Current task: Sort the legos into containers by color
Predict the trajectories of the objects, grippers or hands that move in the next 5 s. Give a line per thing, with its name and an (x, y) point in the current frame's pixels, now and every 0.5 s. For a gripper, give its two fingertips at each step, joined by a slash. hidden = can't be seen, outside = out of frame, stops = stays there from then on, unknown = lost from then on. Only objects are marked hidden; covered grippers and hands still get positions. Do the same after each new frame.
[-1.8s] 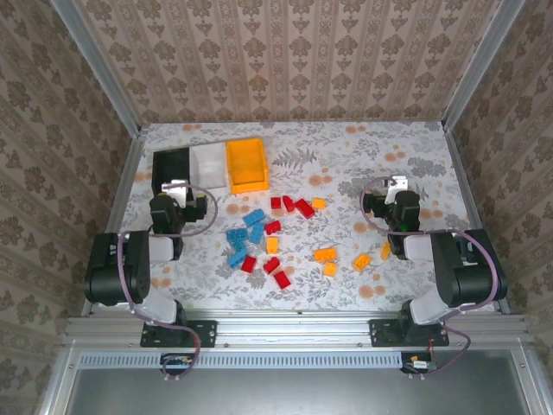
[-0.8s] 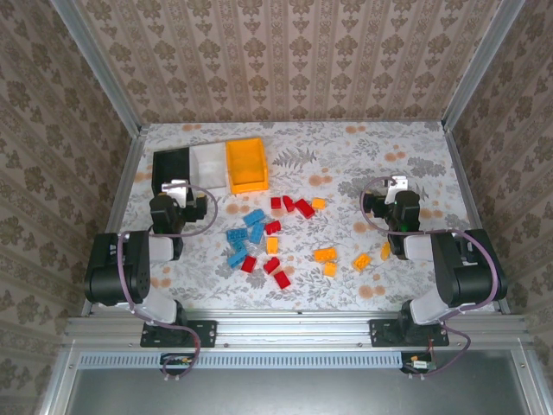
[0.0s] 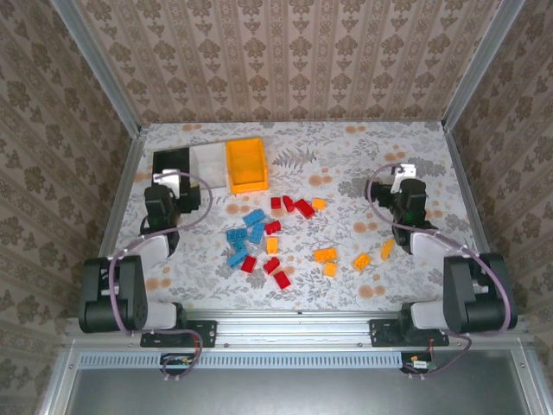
black bin: (171, 173) (171, 173) (171, 173) (171, 173) (171, 173) (171, 173) (171, 173) (171, 173) (178, 175) (232, 182) (250, 182)
white bin: (209, 169) (209, 169) (209, 169) (209, 169) (209, 169) (209, 169) (209, 169) (209, 169) (216, 170) (269, 175) (287, 176)
orange bin: (247, 165) (247, 165) (247, 165) (247, 165) (247, 165) (247, 165) (247, 165) (247, 165) (253, 165) (308, 169) (326, 172)
curved orange lego: (387, 249) (387, 249) (387, 249) (387, 249) (387, 249) (340, 198) hidden hidden hidden hidden hidden
robot's left gripper: (160, 187)/(191, 186) (167, 182)/(198, 173) (200, 218)/(229, 214) (203, 221)/(231, 217) (203, 221)/(231, 217) (201, 220)/(229, 215) (194, 228)/(221, 221) (192, 235)/(219, 226) (192, 234)/(218, 225) (194, 233)/(219, 223) (196, 230)/(220, 220)
robot's right gripper: (374, 180)/(404, 181) (366, 165)/(395, 173) (373, 231)/(399, 240) (379, 242)/(398, 251) (384, 245)/(390, 248) (343, 191)/(349, 194) (262, 168)/(267, 169) (243, 159)/(249, 158) (255, 164)/(261, 162) (312, 173)/(318, 172) (330, 176)/(337, 176)

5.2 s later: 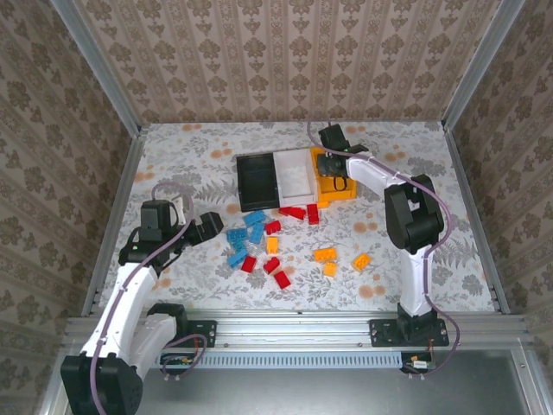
black bin: (257, 182) (248, 182) stops
white bin: (295, 177) (285, 176) stops
orange bin: (334, 173) (323, 170) stops
medium orange lego: (361, 261) (361, 261) (361, 261) (361, 261) (361, 261) (361, 261) (359, 261) (355, 220) hidden hidden (318, 171)
robot's left gripper: (195, 231)/(219, 221) (198, 237)/(221, 226) (210, 231)/(234, 220) (213, 223)/(237, 214) (213, 221)/(237, 213) (212, 223)/(236, 214) (212, 223)/(236, 215) (212, 224)/(237, 216) (212, 225)/(236, 217) stops
robot's right gripper: (326, 167)/(332, 167) (312, 159)/(326, 161) (324, 153)/(341, 156) (361, 241)/(382, 250) (356, 254)/(375, 265) (354, 256)/(368, 264) (355, 255)/(364, 260) (349, 201)/(358, 205) (324, 161)/(333, 162) (313, 159)/(321, 160) (314, 165)/(323, 166)

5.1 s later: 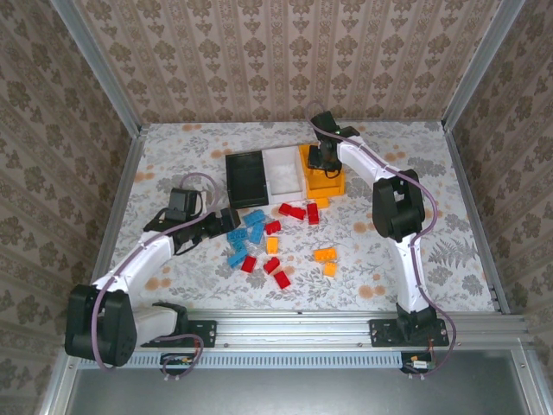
small square orange lego: (329, 269) (329, 269) (329, 269) (329, 269) (329, 269) (331, 269) (334, 268) hidden hidden (317, 170) (317, 169)
robot's right gripper: (314, 165)/(323, 166) (311, 164)/(327, 166) (325, 164)/(343, 167) (319, 249)/(340, 248) (319, 267)/(339, 265) (327, 270)/(339, 269) (335, 261)/(345, 261) (330, 182)/(340, 184) (313, 160)/(322, 161) (311, 165)/(324, 166) (311, 154)/(327, 156)

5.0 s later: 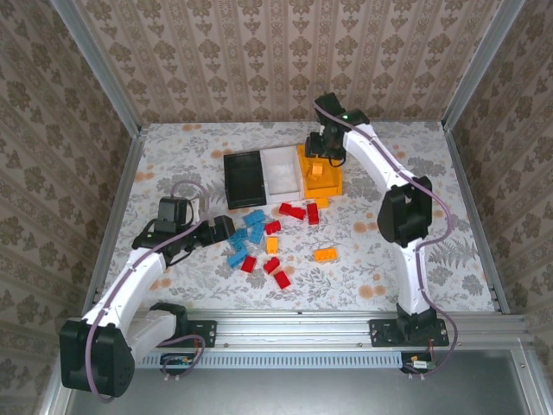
long red lego: (313, 214) (313, 214) (313, 214) (313, 214) hidden hidden hidden hidden (277, 185) stops
robot's right gripper: (311, 154)/(327, 155) (314, 203)/(330, 201) (308, 213)/(322, 211) (308, 216)/(321, 214) (313, 219)/(322, 218) (320, 222)/(329, 222) (288, 169)/(296, 169) (276, 187)/(284, 186) (275, 188)/(288, 188) (273, 187)/(289, 186) (279, 182)/(297, 182)

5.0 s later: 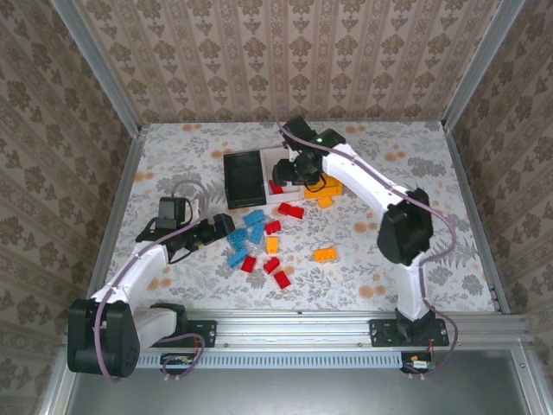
long orange lego: (325, 254) (325, 254) (325, 254) (325, 254) (325, 255) hidden hidden hidden (314, 160) stops
robot's right gripper: (279, 182)/(297, 182) (319, 239)/(346, 237) (309, 253)/(338, 250) (312, 256)/(336, 253) (316, 254)/(334, 252) (323, 207)/(342, 208) (315, 155)/(333, 157) (307, 147)/(324, 149) (305, 150)/(328, 152) (311, 160)/(335, 161) (325, 210)/(350, 210)

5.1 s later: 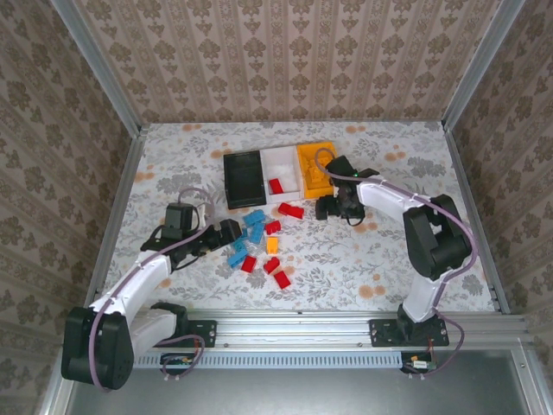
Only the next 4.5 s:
small square orange lego: hidden hidden (326, 201) (327, 201) hidden hidden hidden hidden hidden (315, 158)
robot's right gripper: (323, 215)/(348, 215) (315, 209)/(338, 207) (319, 204)/(336, 202) (323, 203)/(335, 202) (339, 216)/(352, 216) (334, 159)/(347, 161) (311, 146)/(323, 147) (308, 158)/(323, 159) (308, 157)/(325, 158) (315, 157)/(334, 159)

